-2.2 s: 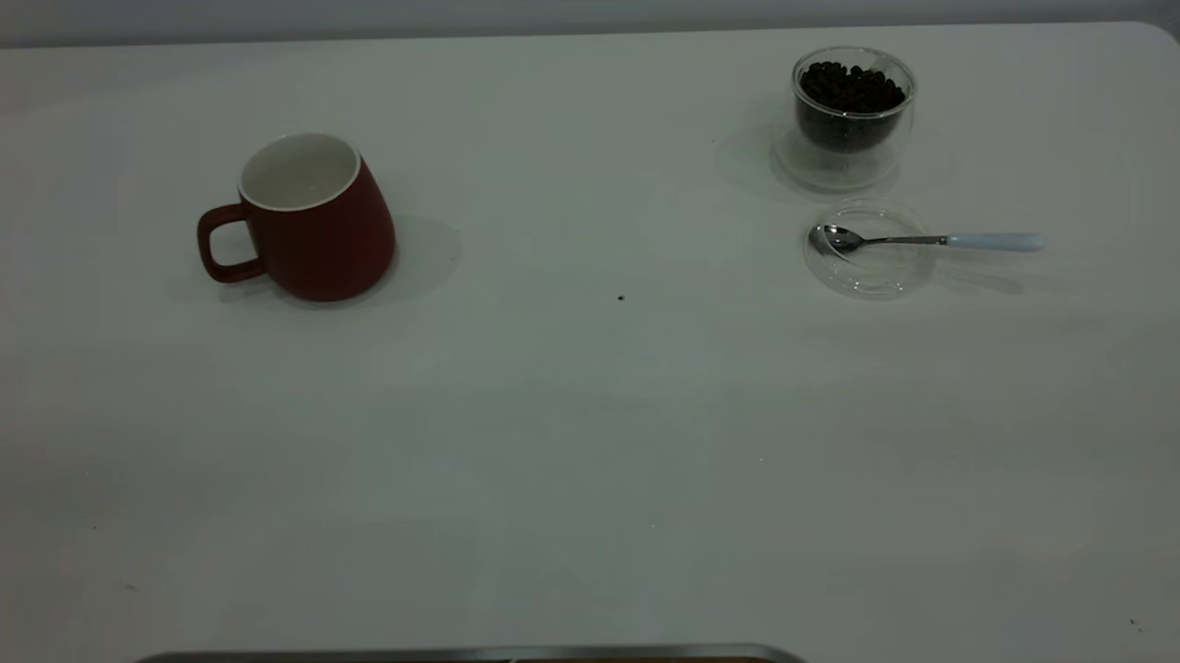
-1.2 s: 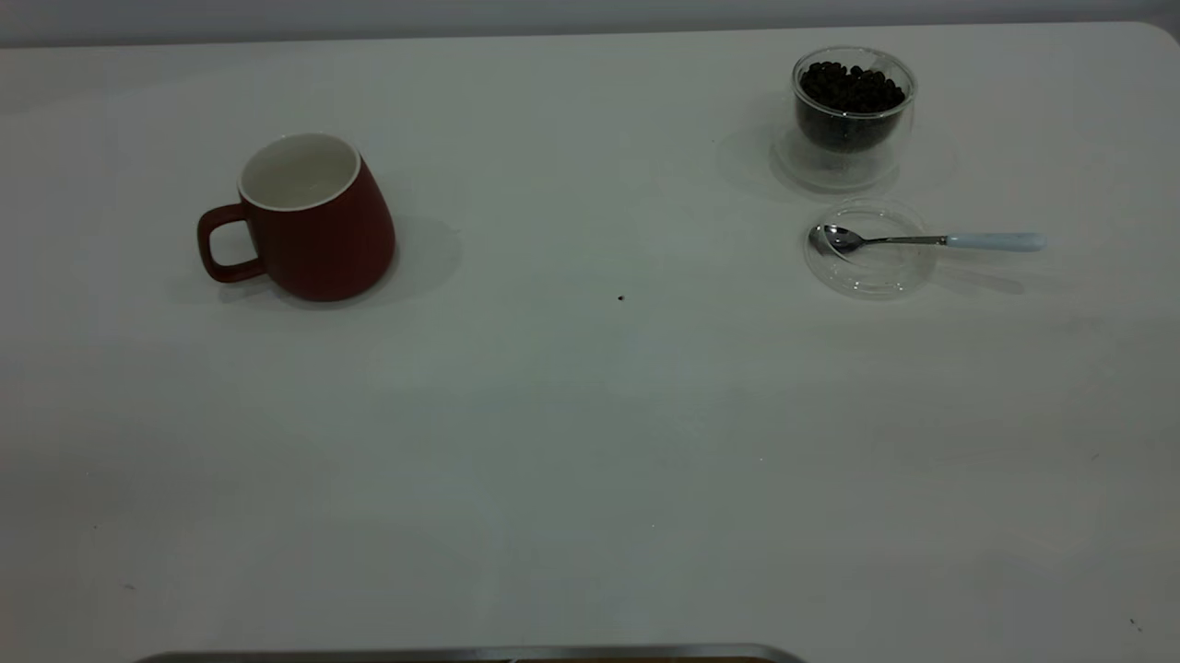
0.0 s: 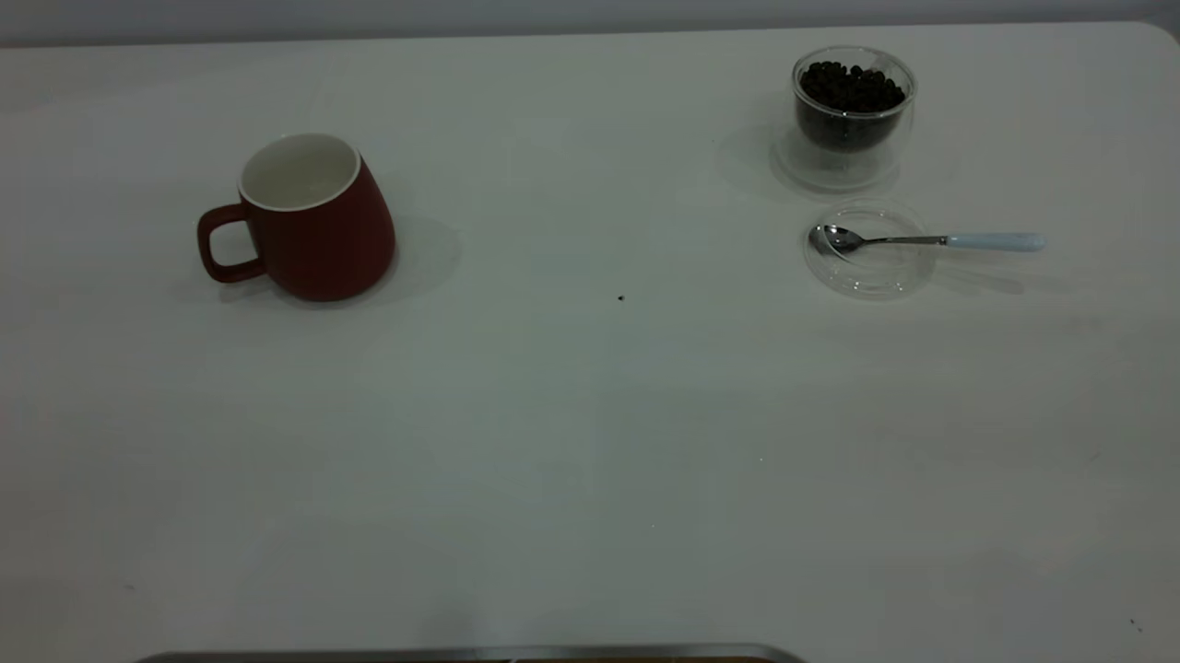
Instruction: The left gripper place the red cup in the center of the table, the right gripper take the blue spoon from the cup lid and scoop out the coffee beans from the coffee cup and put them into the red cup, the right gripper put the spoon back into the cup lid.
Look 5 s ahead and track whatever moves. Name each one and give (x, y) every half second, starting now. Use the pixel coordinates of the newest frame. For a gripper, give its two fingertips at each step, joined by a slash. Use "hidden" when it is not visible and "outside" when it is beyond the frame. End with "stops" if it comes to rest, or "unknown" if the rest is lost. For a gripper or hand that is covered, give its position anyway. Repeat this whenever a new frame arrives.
red cup: (308, 217) (308, 217) (308, 217) (308, 217) (308, 217) (308, 217) (308, 218) (308, 220) (317, 221) (371, 224) (437, 227)
robot's left gripper: outside outside outside outside/(21, 113) (96, 96)/(114, 154) (144, 124)/(142, 187) (180, 123)/(182, 186) (188, 157)/(176, 216) (238, 178)/(217, 237) (305, 180)/(284, 240) (384, 185)/(363, 247)

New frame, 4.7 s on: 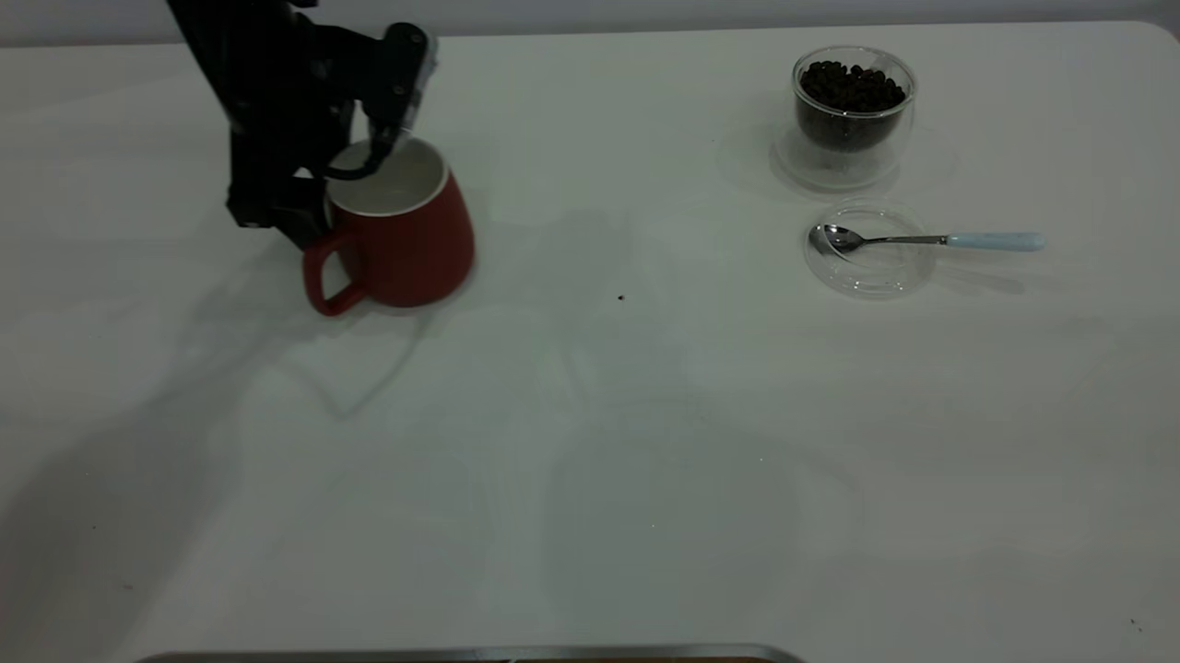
red cup: (395, 225) (468, 228) (500, 228) stops
robot's left gripper: (335, 182)/(314, 243) (415, 192)/(395, 255) (449, 191)/(433, 256) (304, 123)/(289, 184) outside outside outside outside outside outside outside

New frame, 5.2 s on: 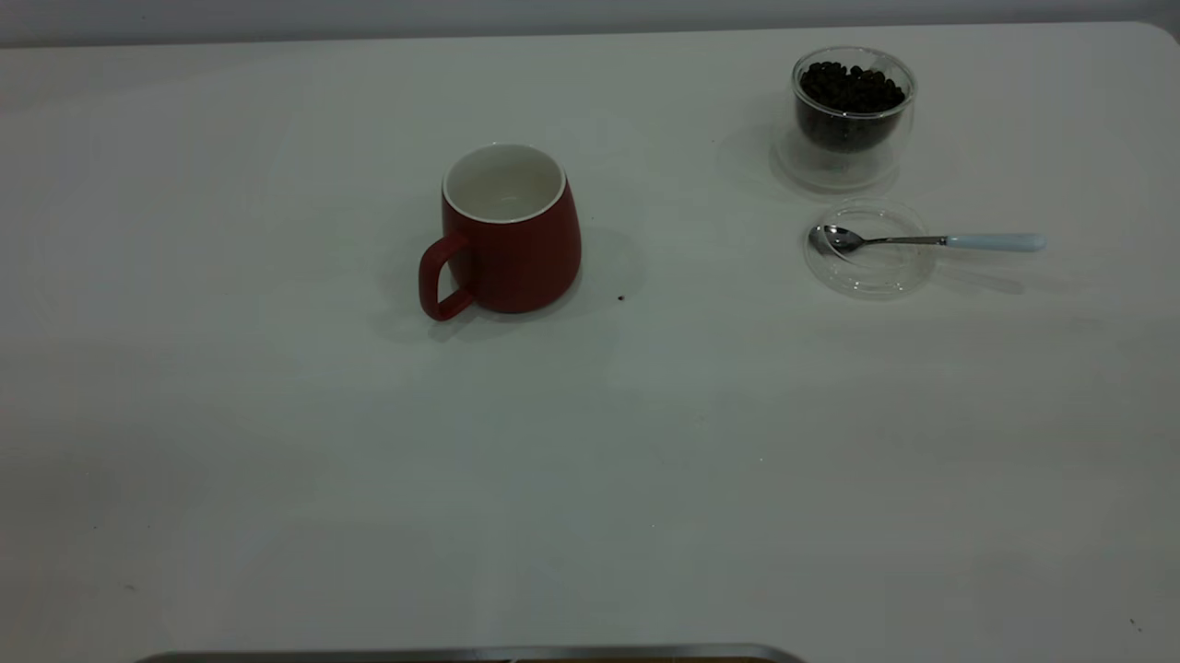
robot's right gripper: outside outside outside outside (1153, 112)/outside (1115, 169)/outside (1027, 159)/(1067, 202) (1071, 187)/(1105, 230) (1029, 195)/(1049, 242) (1008, 208)/(1027, 254) (957, 216)/(975, 262)

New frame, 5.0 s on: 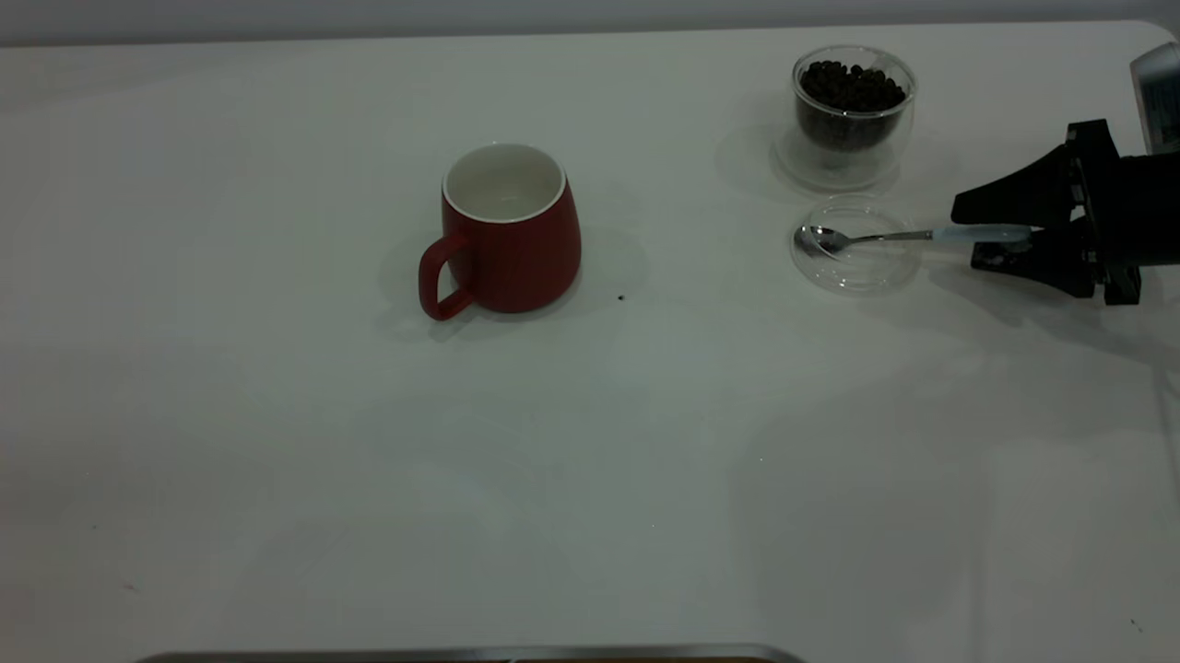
blue-handled spoon: (913, 236) (910, 232) (914, 224) (927, 196) (934, 139) (942, 82) (946, 52) (946, 62) (946, 72) (936, 73) (933, 71)
robot's right gripper: (957, 216)/(975, 262) (960, 226)/(972, 257) (962, 231)/(965, 241) (1044, 72)/(1048, 82) outside outside/(1008, 6) (984, 37)/(991, 46) (994, 35)/(1000, 44) (1000, 44)/(1005, 54) (994, 36)/(999, 46) (984, 47)/(988, 57)

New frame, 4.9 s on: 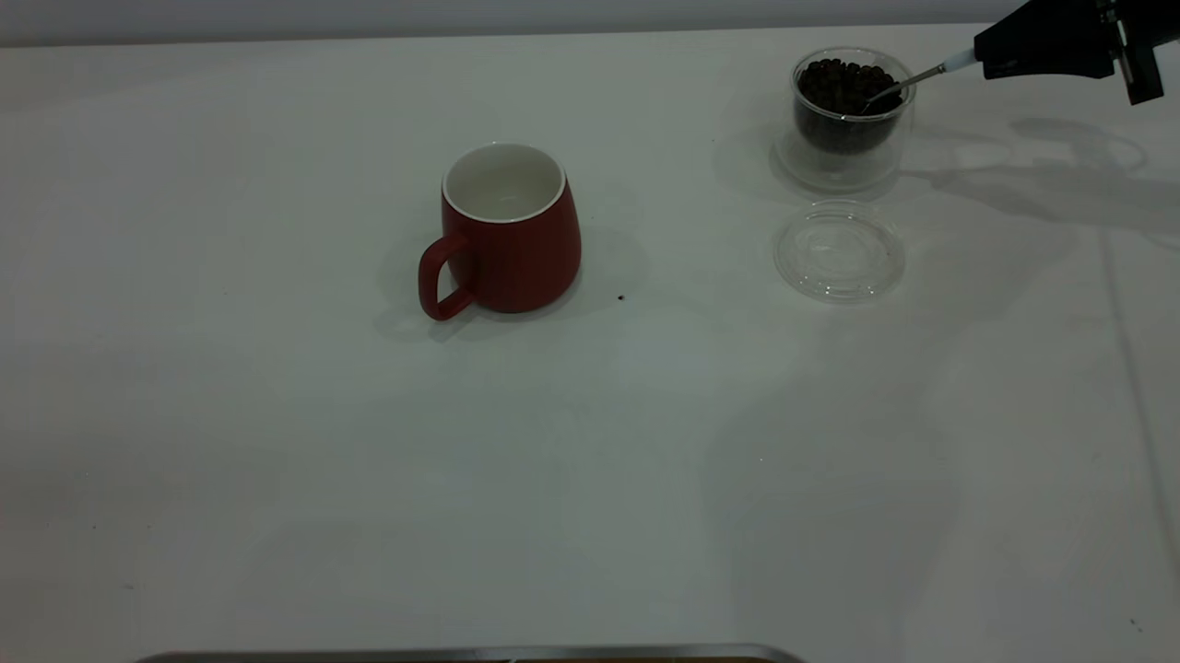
blue-handled spoon: (929, 74) (947, 63) (964, 41) (914, 27) (864, 14) (813, 1) (728, 32) (642, 65) (592, 92) (598, 110) (587, 100)
robot's right gripper: (982, 50)/(986, 61) (1005, 41)/(1008, 52) (1024, 21)/(1027, 33) outside/(1036, 0) outside outside outside outside (654, 52)/(659, 63) (659, 75)/(664, 82) (630, 67)/(635, 68)

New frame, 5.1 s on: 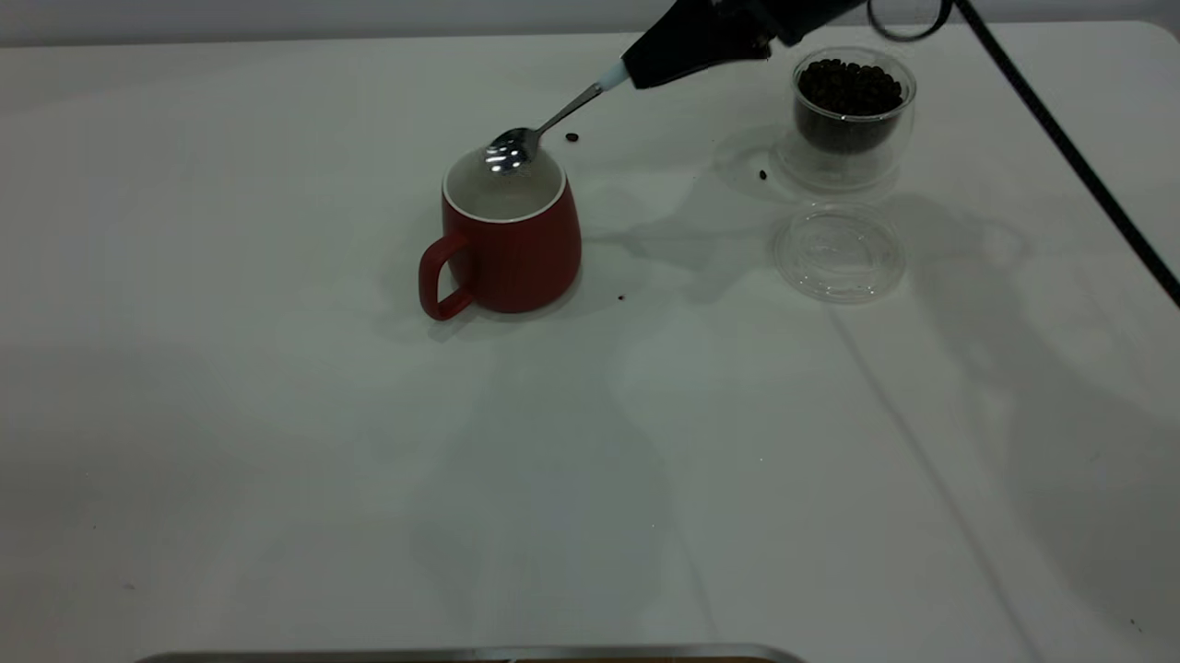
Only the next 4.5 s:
blue-handled spoon: (584, 98) (610, 4) (792, 98) (965, 188) (928, 195) (894, 201) (944, 199) (922, 237) (890, 229) (878, 237)
robot's right gripper: (634, 59)/(640, 59) outside outside (1013, 135)/(1026, 141) (994, 113)/(1002, 123) (951, 200)/(957, 210) (1000, 197)/(1006, 207) (972, 239)/(978, 250) (940, 227)/(945, 236) (926, 231)/(932, 241)

